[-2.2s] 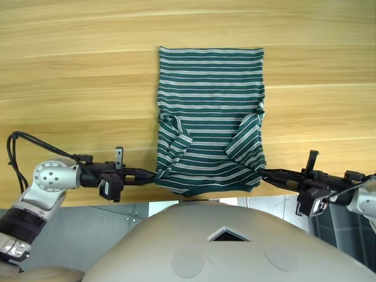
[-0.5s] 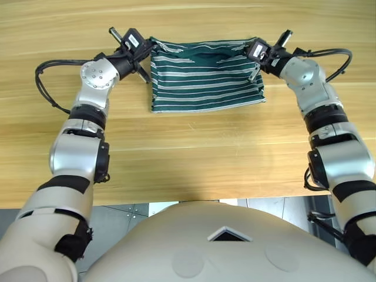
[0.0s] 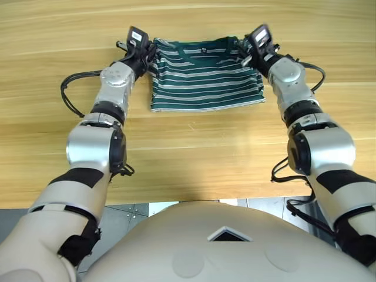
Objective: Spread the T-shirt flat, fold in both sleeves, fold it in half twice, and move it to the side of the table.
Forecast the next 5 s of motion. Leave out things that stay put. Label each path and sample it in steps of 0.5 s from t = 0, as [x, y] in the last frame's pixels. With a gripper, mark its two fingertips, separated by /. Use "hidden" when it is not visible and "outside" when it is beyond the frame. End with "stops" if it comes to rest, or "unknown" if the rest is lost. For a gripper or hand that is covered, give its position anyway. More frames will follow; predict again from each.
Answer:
green striped T-shirt: [207, 75] [209, 72] [200, 89] [206, 95] [212, 115] [195, 156] [196, 154] [198, 150] [200, 147] stops
left gripper: [152, 43]/[157, 47] [115, 19]/[125, 15] [107, 16]/[118, 14] [107, 18]/[118, 19] [114, 25]/[125, 25] [115, 25]/[126, 26] [120, 41]/[130, 44] [129, 82]/[135, 89] [137, 122]/[140, 133] [146, 151]/[146, 166] [154, 162]/[152, 179]
right gripper: [237, 42]/[240, 54] [273, 34]/[251, 63] [244, 59]/[226, 100] [235, 57]/[220, 99] [234, 55]/[223, 91] [218, 90]/[212, 130] [234, 94]/[227, 131] [248, 108]/[243, 145] [262, 122]/[258, 159] [266, 136]/[264, 171] [255, 150]/[256, 181]

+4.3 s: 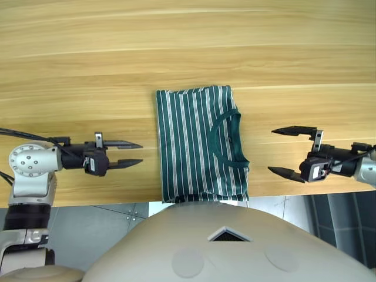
left gripper: [143, 147]/[143, 160] [151, 158]/[150, 174] [159, 169]/[156, 187] [167, 180]/[163, 200] [166, 182]/[162, 198] [165, 184]/[162, 197] [164, 186]/[161, 196] [166, 188]/[163, 199] [169, 189]/[165, 203] [169, 194]/[166, 202] [169, 199]/[167, 201]
right gripper: [271, 131]/[267, 167] [260, 145]/[259, 177] [249, 158]/[252, 187] [238, 172]/[244, 196] [238, 176]/[242, 193] [238, 181]/[240, 190] [238, 184]/[239, 187] stops

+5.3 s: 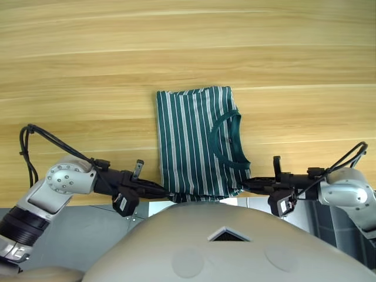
green striped T-shirt: [202, 145] [204, 125] [201, 102] [200, 94] [199, 86] [197, 83] [194, 101] [192, 119] [246, 105] [301, 92] [344, 81]
left gripper: [170, 192]/[170, 195] [168, 152]/[168, 155] [159, 74]/[160, 76] [149, 70]/[153, 74] [138, 67]/[146, 71] [132, 63]/[142, 67] [141, 55]/[147, 59] [150, 48]/[153, 51] [145, 47]/[148, 50] [139, 47]/[142, 49] [131, 47]/[134, 49]
right gripper: [241, 183]/[241, 187] [248, 133]/[249, 136] [236, 78]/[236, 81] [245, 51]/[255, 52] [255, 24]/[275, 23] [256, 14]/[281, 12] [221, 73]/[235, 75] [186, 131]/[188, 137] [238, 105]/[241, 109] [290, 79]/[293, 81] [327, 58]/[331, 58]

